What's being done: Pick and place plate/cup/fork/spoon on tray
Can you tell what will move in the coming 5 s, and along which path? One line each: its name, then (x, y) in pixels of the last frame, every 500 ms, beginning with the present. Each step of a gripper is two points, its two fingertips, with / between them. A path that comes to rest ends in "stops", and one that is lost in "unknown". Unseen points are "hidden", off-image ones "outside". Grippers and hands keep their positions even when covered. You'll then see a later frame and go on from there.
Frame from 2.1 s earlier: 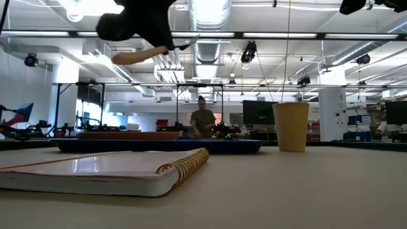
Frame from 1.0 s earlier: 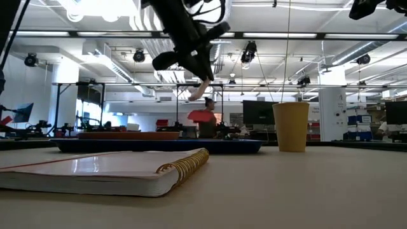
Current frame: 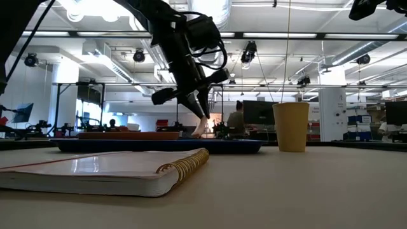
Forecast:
fork with light wooden handle: (202, 126) (199, 130) (196, 134) (195, 136) hidden hidden hidden hidden hidden hidden hidden
robot's left gripper: (207, 110)/(209, 109) (206, 116)/(208, 115) (204, 120)/(206, 119) (201, 124)/(203, 124) (201, 124)/(205, 123) (200, 117)/(210, 114) (209, 75)/(216, 71) (202, 37)/(199, 36) (161, 2)/outside outside outside
robot's right gripper: outside outside outside outside outside outside outside (319, 19)/(319, 19) (311, 48)/(311, 48) (300, 66)/(300, 66) (288, 73)/(288, 74)

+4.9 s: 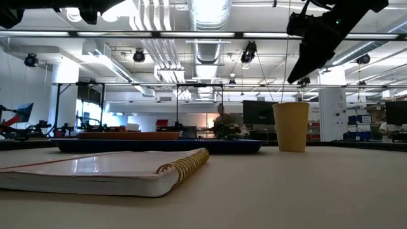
brown paper cup: (291, 127) (291, 127) (293, 127) (277, 99) (249, 74) (230, 77) (215, 101) (213, 117) (211, 127) stops
robot's right gripper: (287, 71)/(287, 72) (288, 87)/(286, 87) (287, 102)/(286, 101) (278, 77)/(278, 77) (252, 47)/(252, 47) (231, 48)/(231, 48) (215, 74)/(215, 74) (208, 100)/(208, 100) (208, 102)/(208, 101) (210, 82)/(211, 82) (222, 41)/(222, 43)

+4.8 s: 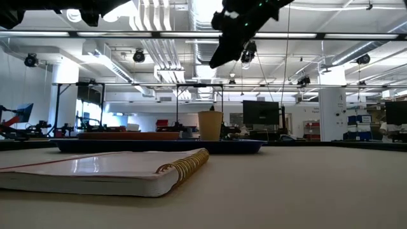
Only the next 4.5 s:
robot's left gripper: outside outside (122, 14)/(118, 9) (108, 25)/(107, 25) (107, 34)/(107, 34) (110, 40)/(110, 40) (112, 47)/(112, 47) (114, 53)/(114, 53) (116, 61)/(116, 61) (117, 69)/(117, 69)
robot's right gripper: (214, 53)/(215, 54) (240, 21)/(239, 23) (291, 20)/(289, 21) (316, 30)/(315, 30) (324, 37)/(323, 36) (337, 29)/(335, 29) (336, 34)/(334, 35) stops

